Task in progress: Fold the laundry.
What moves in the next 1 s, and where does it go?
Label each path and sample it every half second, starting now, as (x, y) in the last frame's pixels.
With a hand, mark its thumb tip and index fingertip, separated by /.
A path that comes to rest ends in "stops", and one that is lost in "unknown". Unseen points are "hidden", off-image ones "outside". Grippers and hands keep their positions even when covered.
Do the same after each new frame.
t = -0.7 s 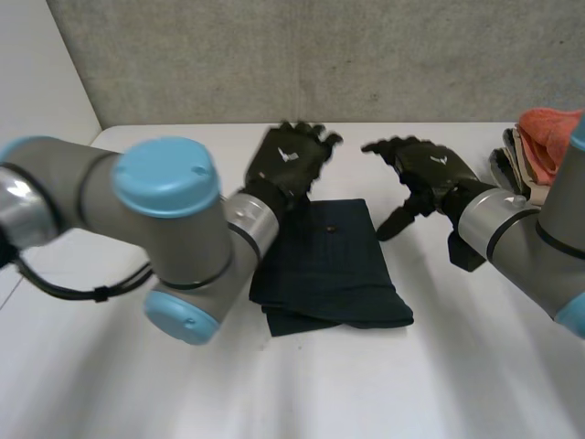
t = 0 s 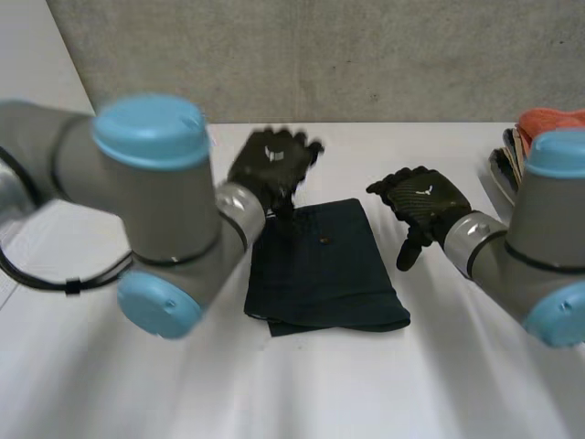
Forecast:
dark folded garment: (321, 268) (318, 268) (349, 155)
left black-gloved robot hand: (287, 236)/(321, 146) (336, 243)/(409, 149) (329, 210)/(399, 112)
right black-gloved robot hand: (402, 267)/(368, 189) (347, 309)/(335, 241) (378, 162)/(368, 91)

